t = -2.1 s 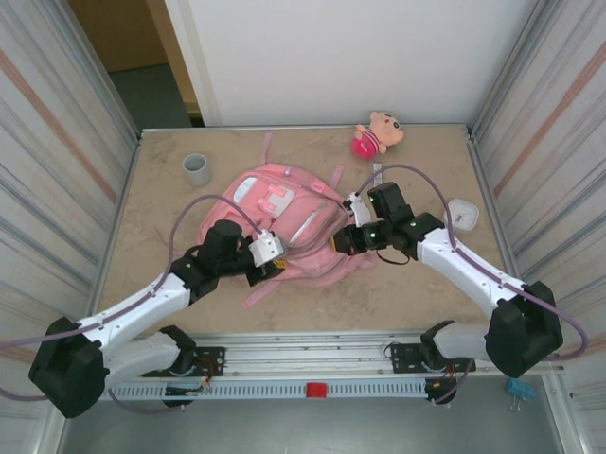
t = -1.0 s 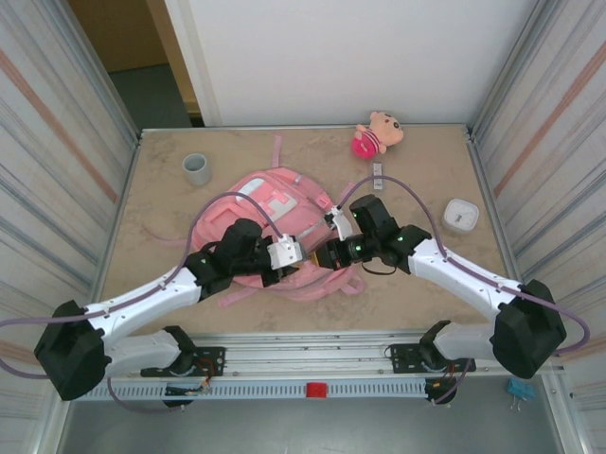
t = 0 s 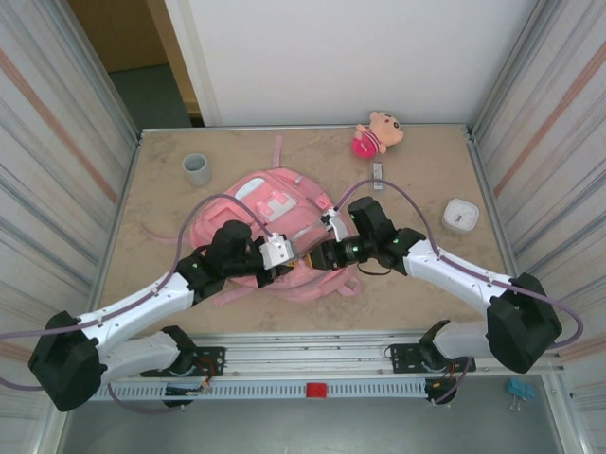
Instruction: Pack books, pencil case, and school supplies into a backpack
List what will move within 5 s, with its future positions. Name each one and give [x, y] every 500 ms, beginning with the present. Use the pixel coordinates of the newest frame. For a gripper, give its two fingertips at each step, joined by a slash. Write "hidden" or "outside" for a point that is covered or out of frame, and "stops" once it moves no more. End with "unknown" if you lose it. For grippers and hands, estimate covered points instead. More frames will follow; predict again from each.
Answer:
robot's left gripper: [297, 257]/[298, 260] [296, 256]/[297, 260] [289, 256]/[290, 260] [294, 248]/[300, 272] [291, 259]/[293, 264] [260, 240]/[275, 261] [201, 246]/[225, 237] [225, 220]/[247, 209] [222, 225]/[238, 209] [247, 273]/[258, 253] [262, 281]/[271, 260]
robot's right gripper: [306, 261]/[310, 259] [306, 261]/[308, 260] [332, 248]/[332, 248] [309, 266]/[310, 265] [328, 255]/[329, 255] [320, 262]/[320, 262] [314, 269]/[315, 269] [291, 281]/[292, 281] [280, 277]/[281, 277] stops

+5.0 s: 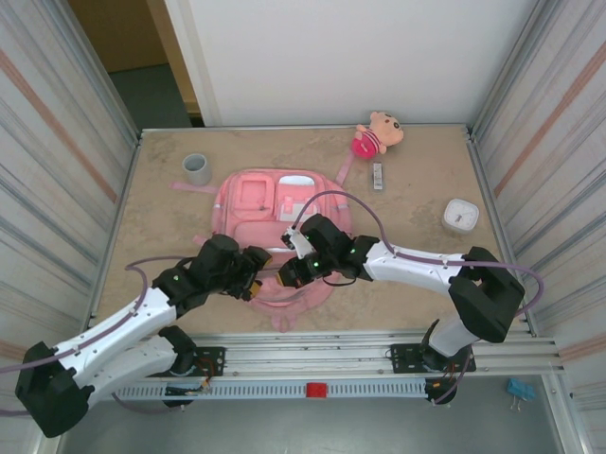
pink backpack: [281, 239] [280, 239] [270, 237] stops
robot's left gripper: [262, 281]/[271, 260] [264, 276]/[266, 270] [245, 265]/[245, 263] [240, 269]/[249, 256] [264, 261]/[283, 256] [268, 247]/[283, 254] [279, 247]/[288, 266] [289, 251]/[292, 262] [288, 257]/[289, 261] stops
robot's right gripper: [278, 278]/[279, 278] [276, 278]/[277, 278] [305, 261]/[306, 261] [313, 258]/[313, 258] [312, 257]/[312, 257] [312, 254]/[312, 254] [312, 254]/[312, 254] [313, 253]/[313, 253] [323, 245]/[324, 245] [328, 231]/[329, 231] [323, 219]/[323, 219]

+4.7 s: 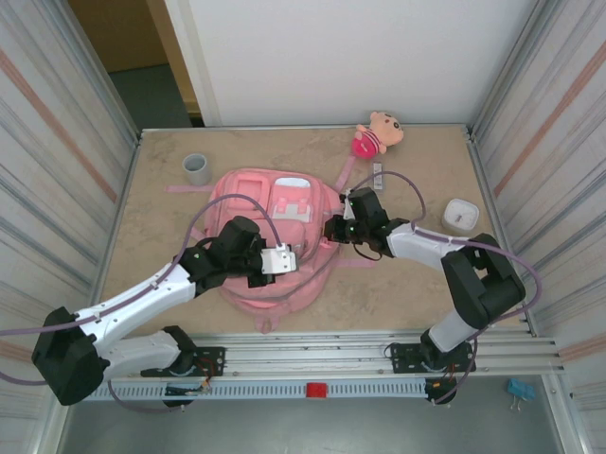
pink backpack: [271, 239] [269, 239] [268, 238] [269, 238] [272, 236] [278, 231] [283, 228] [288, 229] [293, 229] stops
robot's left gripper: [288, 264]/[288, 266] [287, 260]/[287, 260] [277, 235]/[286, 260] [255, 241]/[260, 268] [258, 245]/[260, 265] [287, 250]/[287, 252] [294, 241]/[295, 242] [305, 241]/[306, 242] [293, 223]/[298, 244] [300, 235]/[309, 263] [314, 238]/[317, 252]
robot's right gripper: [326, 227]/[326, 228] [326, 209]/[335, 211] [340, 227]/[352, 229] [340, 233]/[352, 235] [338, 232]/[351, 233] [340, 229]/[353, 228] [322, 265]/[332, 264] [314, 270]/[324, 271] [311, 271]/[325, 267] [341, 227]/[355, 228] [342, 218]/[355, 219]

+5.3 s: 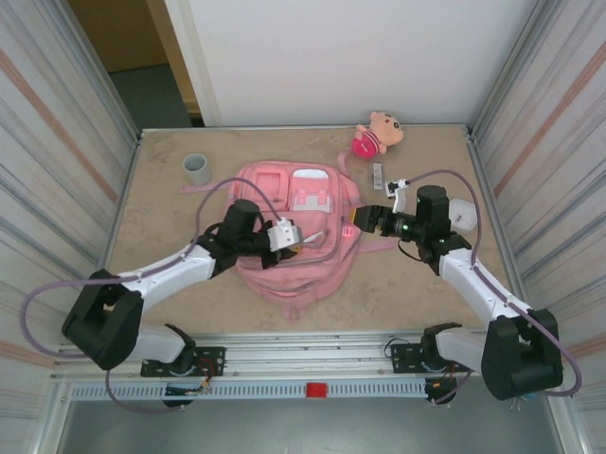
robot's left gripper: [302, 244]/[302, 247] [294, 243]/[294, 246] [293, 242]/[293, 245] [292, 239]/[293, 242] [292, 238]/[293, 241] [293, 238]/[294, 241] [294, 238]/[294, 240] [293, 238]/[294, 242] [294, 238]/[295, 244] [283, 233]/[294, 248] [284, 259]/[299, 263]
robot's right gripper: [350, 213]/[362, 213] [335, 211]/[345, 211] [316, 219]/[322, 217] [322, 237]/[326, 234] [313, 239]/[319, 237] [309, 246]/[310, 246] [299, 251]/[307, 250] [320, 228]/[328, 235] [308, 228]/[312, 233] [307, 231]/[308, 232] [303, 231]/[304, 232]

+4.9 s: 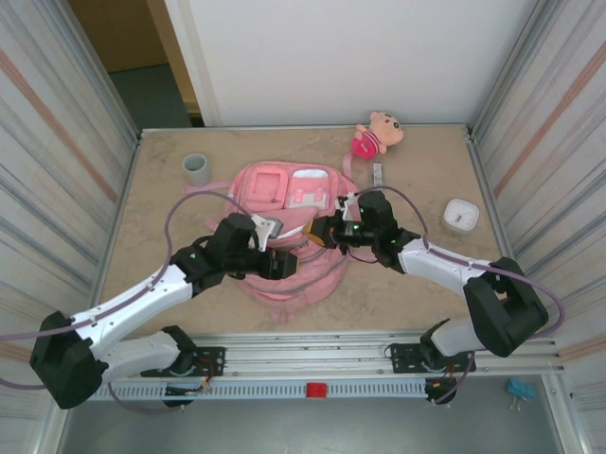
pink backpack: [291, 234] [290, 232] [289, 232] [289, 232] [294, 232] [299, 231] [308, 232] [310, 236] [311, 240] [310, 243] [306, 246]
robot's left gripper: [284, 259]/[299, 263] [289, 252]/[303, 255] [299, 248]/[308, 251] [292, 248]/[293, 249] [292, 253]/[293, 253] [282, 248]/[283, 249] [283, 251]/[284, 251] [286, 253]/[286, 254] [266, 244]/[267, 244] [268, 241]/[269, 241] [230, 217]/[248, 219]
robot's right gripper: [304, 230]/[304, 231] [303, 230]/[303, 231] [302, 229]/[302, 230] [310, 227]/[311, 228] [305, 226]/[308, 233] [329, 224]/[330, 226] [322, 232]/[334, 222] [296, 251]/[300, 234] [301, 244]/[301, 242] [307, 250]/[306, 248] [304, 258]/[303, 256]

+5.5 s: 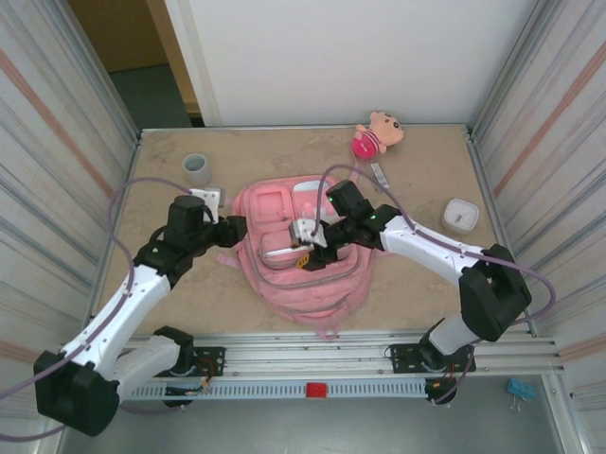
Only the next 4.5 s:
small white packaged eraser: [380, 175] [380, 175] [380, 175] [380, 175] [380, 175] [380, 176] [381, 181] [381, 197] [384, 212] [386, 218]
robot's left gripper: [225, 219]/[244, 220] [245, 230]/[261, 228] [238, 234]/[253, 230] [224, 203]/[242, 200] [226, 196]/[245, 194] [226, 194]/[245, 192] [226, 195]/[245, 193] [230, 196]/[248, 195] [291, 224]/[305, 243] [308, 253]/[314, 280]
robot's right gripper: [295, 263]/[292, 247] [337, 236]/[348, 232] [335, 230]/[346, 232] [351, 190]/[366, 192] [373, 184]/[391, 183] [371, 182]/[389, 180] [371, 177]/[385, 174] [371, 207]/[384, 205] [378, 233]/[390, 235] [379, 233]/[390, 235]

